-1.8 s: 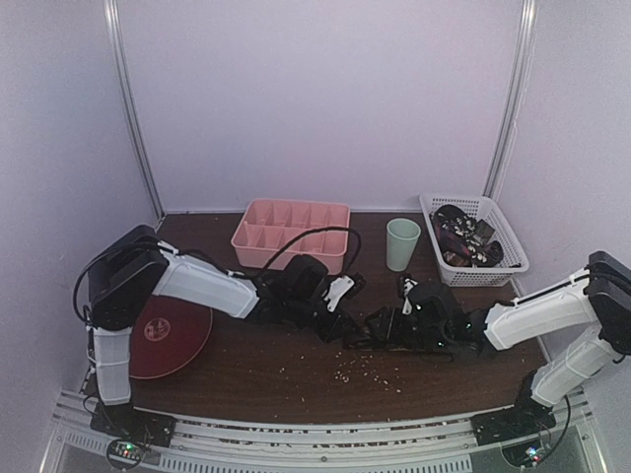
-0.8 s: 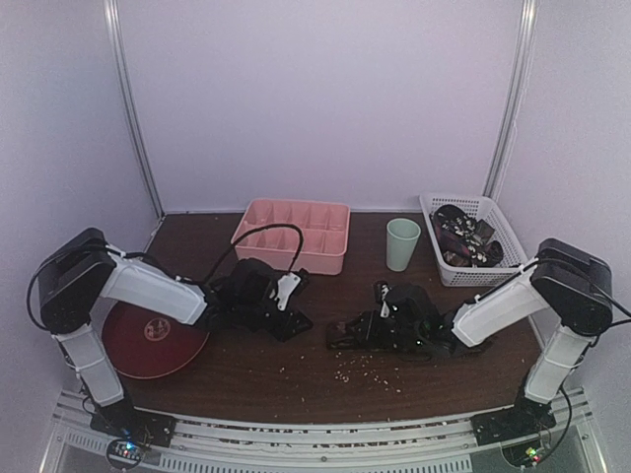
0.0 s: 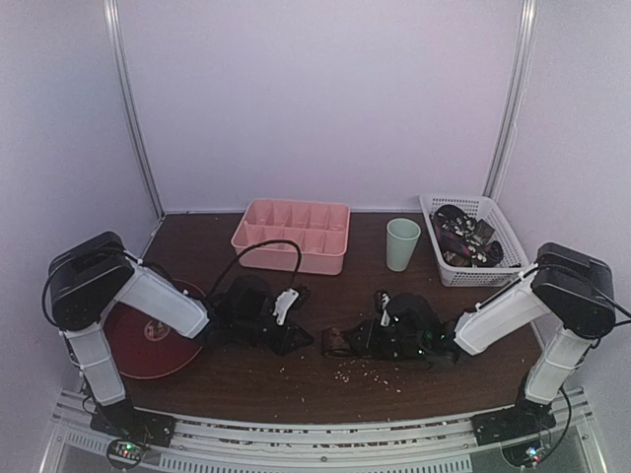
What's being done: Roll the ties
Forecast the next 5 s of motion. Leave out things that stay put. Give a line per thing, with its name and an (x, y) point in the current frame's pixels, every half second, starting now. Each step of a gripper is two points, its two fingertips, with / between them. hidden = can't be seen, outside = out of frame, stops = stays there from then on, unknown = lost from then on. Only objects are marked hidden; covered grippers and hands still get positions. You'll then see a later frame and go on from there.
dark brown patterned tie: (373, 345) (373, 345) (373, 345) (373, 345) (373, 345) (376, 343) (377, 344) (379, 344) (380, 344) (383, 345) (385, 346)
left gripper: (311, 344)/(314, 339) (321, 339)/(325, 333) (320, 341)/(323, 336) (318, 344)/(322, 339) (324, 347)/(328, 342) (332, 339)/(336, 334) (337, 338)/(341, 332) (341, 338)/(345, 332) (344, 338)/(348, 332) (351, 337)/(355, 331) (358, 337)/(363, 331)
right gripper: (346, 344)/(343, 334) (350, 343)/(347, 333) (351, 343)/(348, 334) (353, 344)/(350, 334) (354, 344)/(351, 334) (359, 344)/(357, 334) (361, 344)/(360, 334) (363, 344)/(362, 334) (366, 345)/(365, 335) (374, 342)/(373, 330) (381, 337)/(378, 323)

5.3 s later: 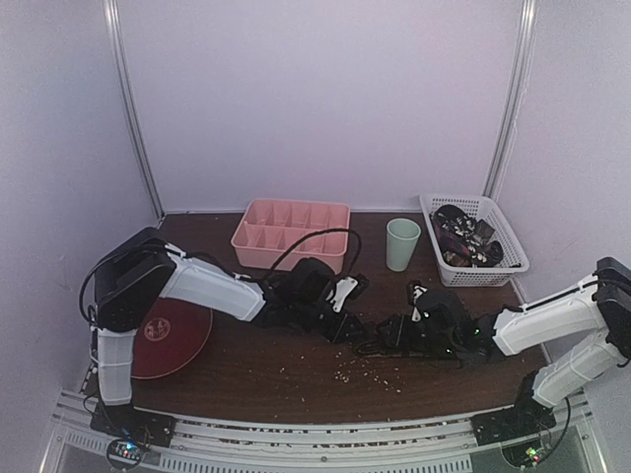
dark brown patterned tie: (386, 347) (386, 347) (384, 347) (380, 347) (379, 349) (377, 352) (371, 354) (369, 356) (370, 357) stops
left gripper: (362, 336)/(367, 330) (363, 337)/(368, 331) (352, 345)/(363, 333) (339, 356)/(358, 337) (337, 358)/(357, 341) (333, 358)/(357, 344) (304, 354)/(328, 347) (288, 364)/(309, 352) (313, 361)/(323, 354) (329, 362)/(335, 356) (338, 362)/(342, 356)
right gripper: (380, 339)/(376, 325) (377, 339)/(374, 326) (375, 342)/(372, 330) (372, 343)/(369, 332) (371, 344)/(368, 333) (370, 348)/(367, 337) (359, 352)/(355, 342) (355, 354)/(351, 345) (359, 357)/(355, 347) (365, 358)/(362, 347) (369, 356)/(366, 345)

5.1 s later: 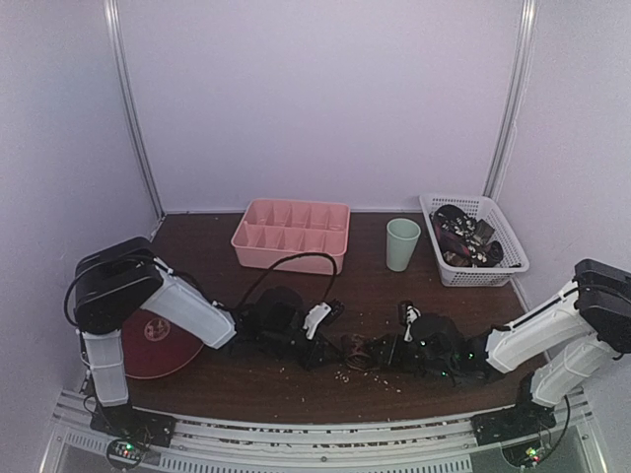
left gripper: (339, 362)/(343, 356) (347, 360)/(352, 354) (356, 361)/(363, 352) (358, 359)/(365, 351) (340, 361)/(353, 348) (338, 357)/(351, 344) (344, 355)/(358, 342) (351, 353)/(363, 340) (354, 352)/(366, 339) (356, 352)/(368, 339) (346, 351)/(357, 340)
right gripper: (370, 356)/(367, 345) (375, 357)/(373, 346) (383, 358)/(381, 347) (384, 355)/(381, 344) (370, 352)/(367, 341) (367, 354)/(365, 343) (372, 354)/(370, 342) (378, 351)/(376, 338) (382, 347)/(379, 332) (379, 345)/(376, 330) (372, 346)/(369, 333)

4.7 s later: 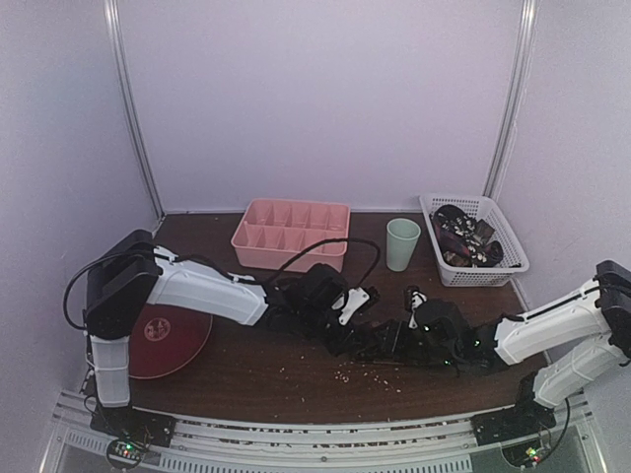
dark brown patterned tie: (383, 351) (376, 350) (370, 350) (369, 350) (369, 350) (369, 351) (368, 353) (366, 354) (366, 354) (364, 354) (360, 352)
left gripper: (356, 352)/(368, 339) (339, 350)/(349, 340) (323, 349)/(333, 340) (320, 349)/(337, 336) (321, 358)/(349, 341) (330, 356)/(358, 341) (329, 356)/(357, 344) (329, 362)/(356, 348) (331, 361)/(359, 347) (329, 361)/(357, 347) (319, 359)/(346, 341)
right gripper: (375, 344)/(372, 329) (369, 348)/(366, 335) (365, 352)/(362, 341) (364, 350)/(361, 339) (363, 350)/(360, 339) (363, 350)/(360, 339) (363, 350)/(360, 339) (359, 349)/(356, 337) (357, 348)/(354, 336) stops

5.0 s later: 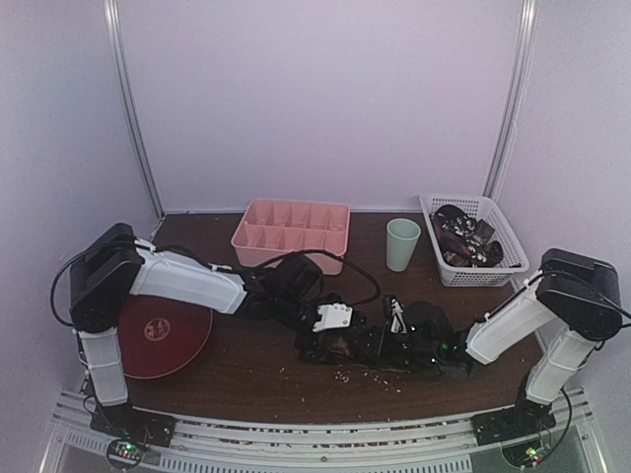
left gripper: (319, 360)/(347, 342) (303, 321)/(327, 309) (292, 332)/(310, 319) (302, 345)/(315, 336) (320, 347)/(326, 340) (329, 343)/(335, 336) (337, 340)/(344, 332) (341, 340)/(348, 332) (341, 340)/(349, 332) (341, 340)/(349, 332) (346, 344)/(355, 336)
right gripper: (352, 349)/(349, 337) (350, 349)/(347, 338) (349, 349)/(346, 338) (354, 349)/(351, 337) (359, 349)/(357, 337) (362, 348)/(361, 336) (367, 349)/(366, 336) (373, 348)/(371, 335) (373, 347)/(371, 333) (368, 349)/(366, 336) (374, 353)/(372, 340)

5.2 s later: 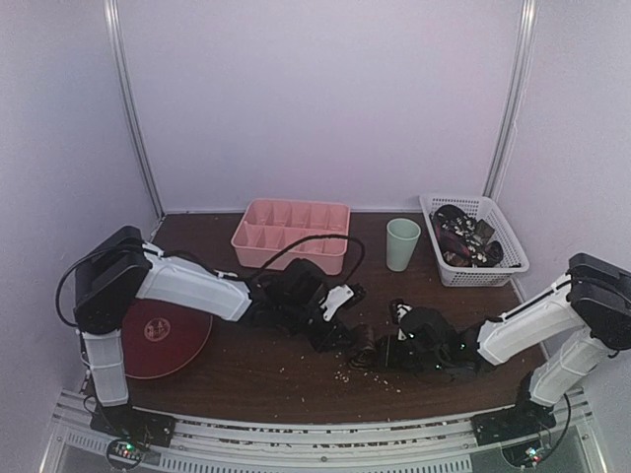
dark brown patterned tie: (371, 352) (374, 354) (381, 356) (382, 358) (383, 359) (383, 360) (378, 361) (372, 358) stops
left gripper: (348, 346)/(357, 337) (353, 344)/(361, 336) (359, 347)/(368, 338) (364, 351)/(373, 342) (361, 353)/(370, 344) (358, 355)/(367, 346) (354, 354)/(363, 344) (333, 345)/(342, 337) (331, 343)/(338, 336) (342, 346)/(347, 340) (348, 344)/(353, 338)
right gripper: (376, 355)/(374, 342) (382, 356)/(380, 343) (388, 347)/(384, 327) (388, 353)/(384, 335) (388, 352)/(383, 334) (388, 352)/(382, 333) (377, 359)/(373, 345) (371, 360)/(368, 348) (372, 357)/(370, 346) stops

